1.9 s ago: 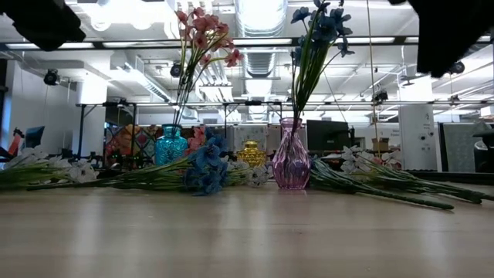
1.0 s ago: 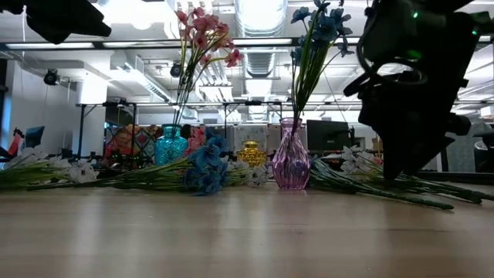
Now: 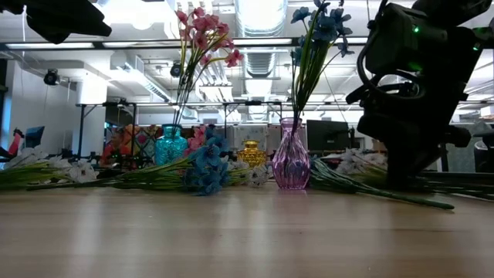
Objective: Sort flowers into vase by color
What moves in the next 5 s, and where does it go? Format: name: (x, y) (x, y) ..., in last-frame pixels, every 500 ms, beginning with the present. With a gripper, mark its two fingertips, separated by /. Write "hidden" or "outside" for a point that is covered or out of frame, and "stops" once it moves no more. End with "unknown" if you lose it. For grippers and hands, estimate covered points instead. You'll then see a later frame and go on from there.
white flower bunch: (393, 174) (384, 153) (374, 118) (363, 88) (345, 62) (325, 58) (313, 67) (304, 61) (294, 55) (286, 50) (279, 46)
robot's left gripper: (108, 32)/(101, 22) (108, 32)/(101, 22) (108, 32)/(101, 22) (112, 28)/(106, 20) (116, 26)/(112, 18) (118, 23)/(114, 18) (121, 19)/(117, 15) stops
robot's right gripper: (395, 184)/(399, 184) (393, 158)/(394, 158) (376, 114)/(376, 114) (351, 84)/(351, 85) (349, 56)/(350, 56) (317, 47)/(317, 47) (311, 68)/(312, 68) (298, 67)/(298, 68) (292, 62)/(292, 62) (285, 53)/(285, 53) (277, 44)/(277, 44)

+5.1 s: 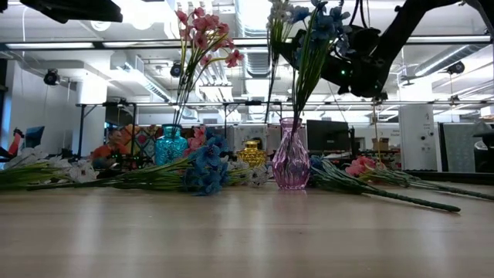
white flower bunch: (277, 46) (269, 46) (263, 49) (258, 53) (256, 56) (255, 59) (255, 59) (255, 59) (253, 62) (251, 83) (253, 90)
robot's right gripper: (275, 45)/(276, 45) (268, 42)/(268, 43) (262, 47)/(262, 47) (256, 51)/(256, 51) (254, 55)/(254, 55) (253, 56)/(254, 56) (253, 57)/(253, 57) (253, 57)/(253, 57) (252, 61)/(253, 61) stops

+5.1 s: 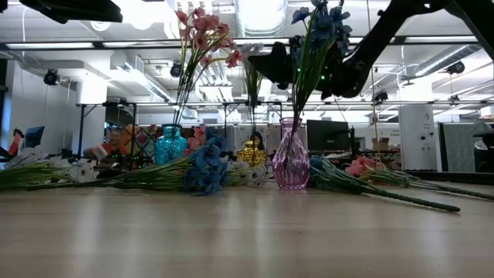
white flower bunch: (253, 90) (252, 95) (255, 100) (253, 107) stops
robot's left gripper: (122, 18)/(119, 14) (122, 18)/(119, 14) (122, 18)/(119, 14) (121, 19)/(119, 14) outside (107, 3)/outside (99, 28)/(88, 14) (99, 32)/(88, 20) (114, 29)/(106, 23) (118, 28)/(110, 24) (124, 35)/(118, 33)
robot's right gripper: (251, 59)/(254, 63) (252, 61)/(256, 67) (260, 54)/(265, 61) (268, 40)/(273, 49) (293, 13)/(297, 24) (313, 11)/(317, 28) (352, 45)/(361, 61) (390, 70)/(403, 81) (413, 98)/(428, 109) (415, 142)/(432, 148) (427, 151)/(449, 147)

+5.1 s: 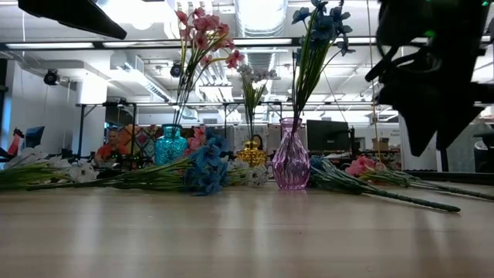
pink flower bunch: (406, 178) (406, 178) (406, 178) (406, 178) (404, 177) (383, 137) (363, 78) (345, 17) hidden hidden hidden
robot's left gripper: (123, 36)/(118, 34) (123, 37)/(118, 34) (123, 37)/(118, 34) (123, 37)/(118, 34) (123, 37)/(118, 33) (123, 36)/(118, 31) (123, 35)/(119, 30) (124, 34)/(119, 29) outside outside outside
robot's right gripper: (419, 153)/(441, 148) (394, 171)/(417, 166) (395, 185)/(418, 183) (401, 185)/(415, 185) (409, 184)/(413, 184) (387, 143)/(387, 143) (361, 76)/(361, 76) (344, 21)/(345, 21) outside outside outside

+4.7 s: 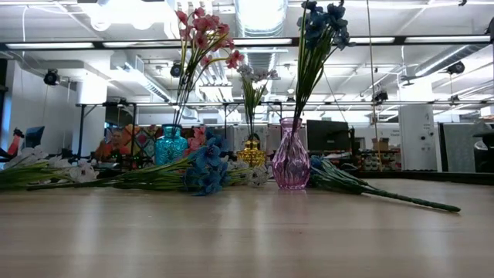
pink flower bunch: hidden hidden hidden hidden (274, 1) (272, 1) (254, 1) (207, 3) (160, 9) (140, 9) (141, 10)

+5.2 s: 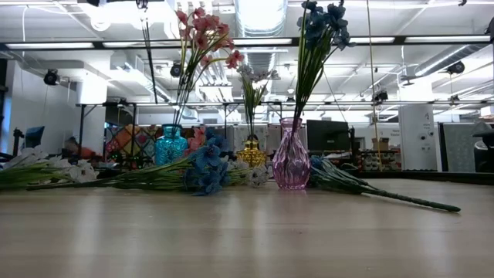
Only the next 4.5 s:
pink flower bunch: (144, 12) (151, 15) (161, 26) (169, 37) (169, 42) (167, 48) (163, 55) (159, 63) (155, 70) (150, 70)
robot's left gripper: outside (157, 2)/(157, 2) (169, 23)/(169, 23) (176, 34)/(177, 33) (176, 37)/(177, 37) (174, 39)/(175, 38) (168, 50)/(172, 46) (155, 61)/(159, 55) (140, 71)/(146, 61) (130, 47)/(132, 29)

